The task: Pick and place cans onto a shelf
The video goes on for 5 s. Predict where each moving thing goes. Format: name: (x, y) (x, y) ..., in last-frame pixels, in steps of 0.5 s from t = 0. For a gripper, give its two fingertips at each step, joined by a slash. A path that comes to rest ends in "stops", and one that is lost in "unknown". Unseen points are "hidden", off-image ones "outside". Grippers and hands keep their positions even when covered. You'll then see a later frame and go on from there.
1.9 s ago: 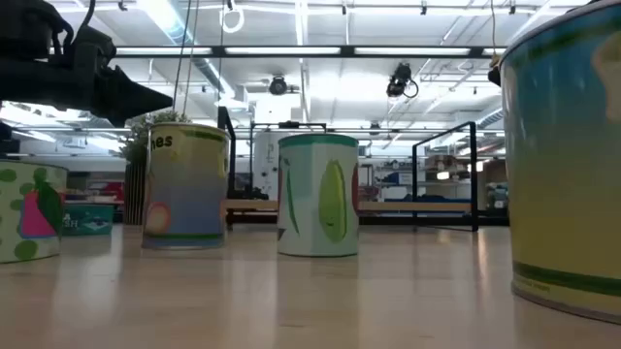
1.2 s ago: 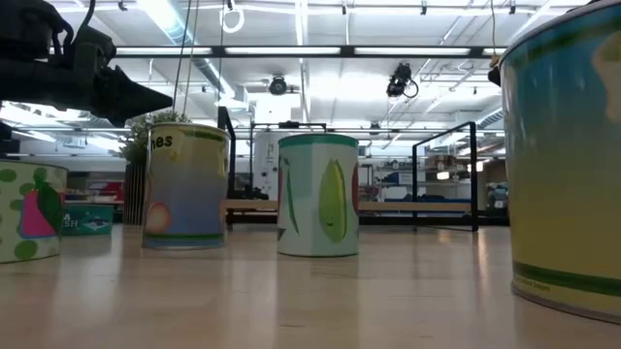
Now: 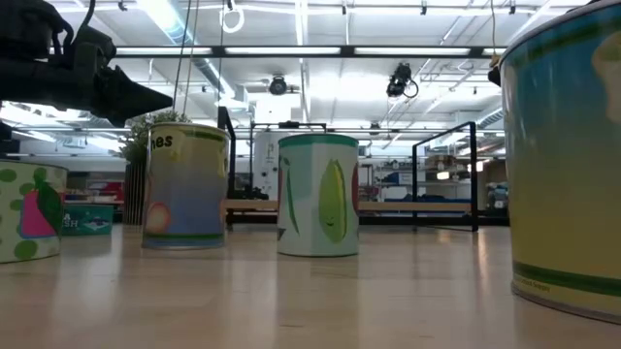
robot's left gripper: (172, 103)/(171, 102) (172, 103)/(171, 102) (172, 99)/(172, 97) (169, 51)/(168, 47) (159, 28)/(158, 24) (162, 30)/(159, 18) (169, 12)/outside (170, 17)/outside (170, 18)/outside (171, 26)/(164, 1) (172, 29)/(165, 5)
robot's right gripper: (490, 76)/(486, 79) (490, 76)/(487, 79) (490, 76)/(487, 79) (476, 60)/(475, 64) (481, 52)/(480, 57) (478, 28)/(476, 34) (473, 35)/(473, 36) outside outside outside outside

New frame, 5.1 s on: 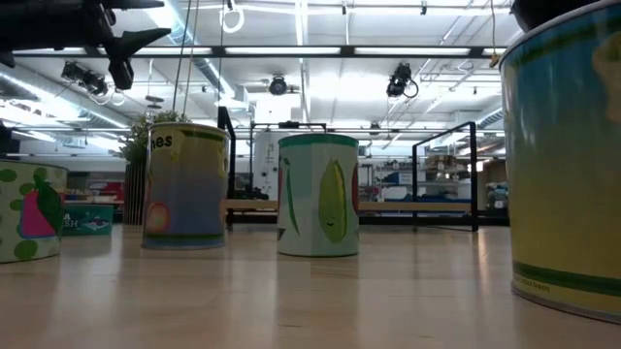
green oranges can: hidden hidden hidden hidden hidden (530, 172) (446, 140) (409, 136) (384, 142) (391, 164) (399, 172)
robot's right gripper: outside outside outside outside outside (563, 157)/(518, 171) (451, 126)/(427, 137) (422, 130)/(405, 134) (382, 137)/(375, 138) (394, 160)/(389, 159) (402, 167)/(396, 167)

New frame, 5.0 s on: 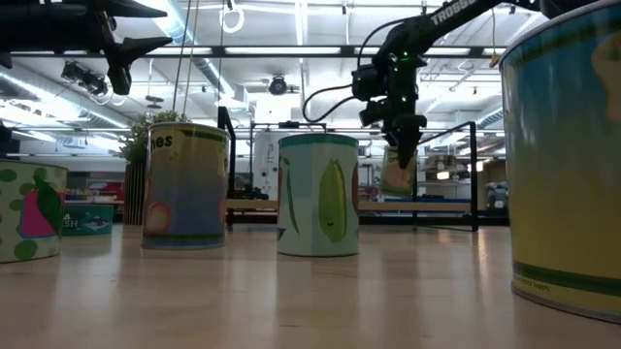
robot's left gripper: (173, 40)/(169, 17) (173, 40)/(169, 17) (173, 40)/(169, 17) (173, 40)/(169, 16) (173, 40)/(169, 16) (173, 38)/(168, 14) (173, 39)/(167, 15) (173, 50)/(169, 27) (172, 60)/(170, 36) stops
robot's right gripper: (402, 167)/(396, 167) (405, 172)/(398, 170) (407, 172)/(398, 165) (406, 168)/(395, 158) (382, 148)/(376, 137) (385, 87)/(371, 119) (506, 21)/(478, 73) outside outside outside outside

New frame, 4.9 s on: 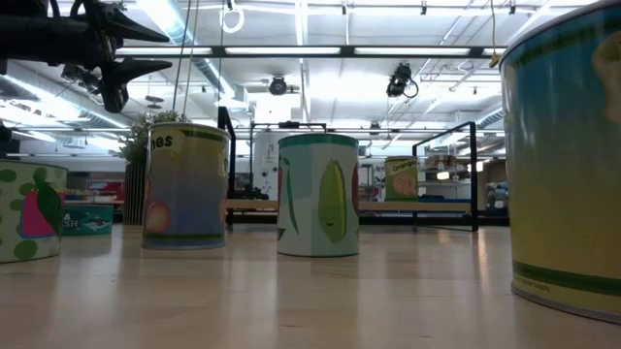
yellow and blue pears can: hidden hidden hidden (415, 140) (414, 156) (413, 174) stops
robot's right gripper: outside outside outside/(617, 194) (449, 143)/(429, 151) (411, 162)/(401, 164) (419, 174)/(408, 175) (426, 173)/(411, 168) (427, 153)/(414, 147) (356, 139)/(352, 129) (382, 175)/(371, 158) (395, 174)/(383, 158)

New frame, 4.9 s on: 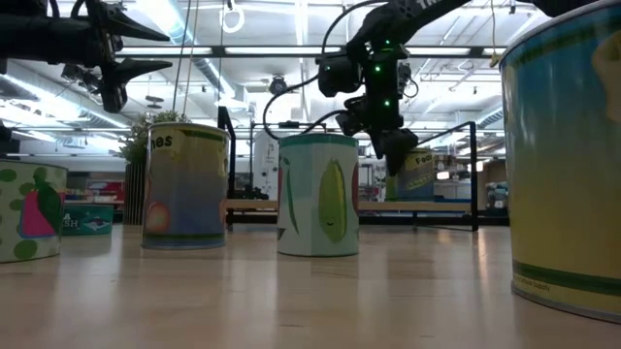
blue and yellow carrots can: (587, 163) (587, 163) (587, 163) (587, 163) (587, 163) (587, 163) (585, 163) (572, 164) (525, 170) (461, 179) (416, 178)
robot's left gripper: (172, 64)/(170, 41) (172, 61)/(170, 37) (171, 47)/(166, 22) (170, 57)/(167, 33) (169, 66)/(167, 42) (164, 88)/(164, 64) stops
robot's right gripper: (393, 174)/(381, 158) (391, 173)/(381, 156) (353, 100)/(353, 111) outside/(415, 36) outside outside/(481, 41) outside/(493, 87) outside/(476, 132) (615, 107)/(466, 137) (497, 161)/(424, 173) (442, 150)/(404, 156)

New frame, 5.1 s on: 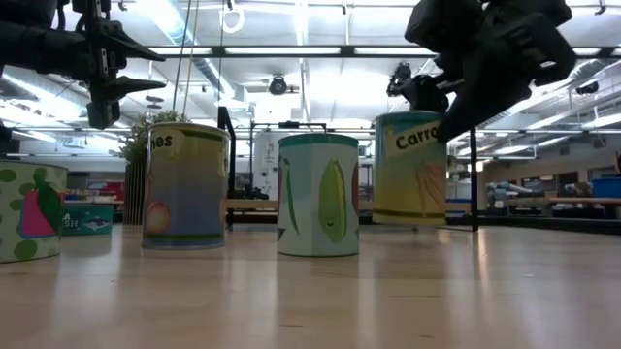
blue and yellow carrots can: (410, 169) (381, 135) (361, 148) (358, 172) (362, 175) (367, 175) (370, 175) stops
robot's right gripper: (436, 142)/(401, 148) (396, 106)/(385, 114) (365, 134)/(363, 137) (357, 156)/(361, 155) (363, 159)/(370, 159) (365, 158)/(371, 156) (367, 143)/(371, 137) (363, 164)/(365, 150) (381, 167)/(381, 150) (360, 145)/(363, 128) (344, 157)/(348, 140)

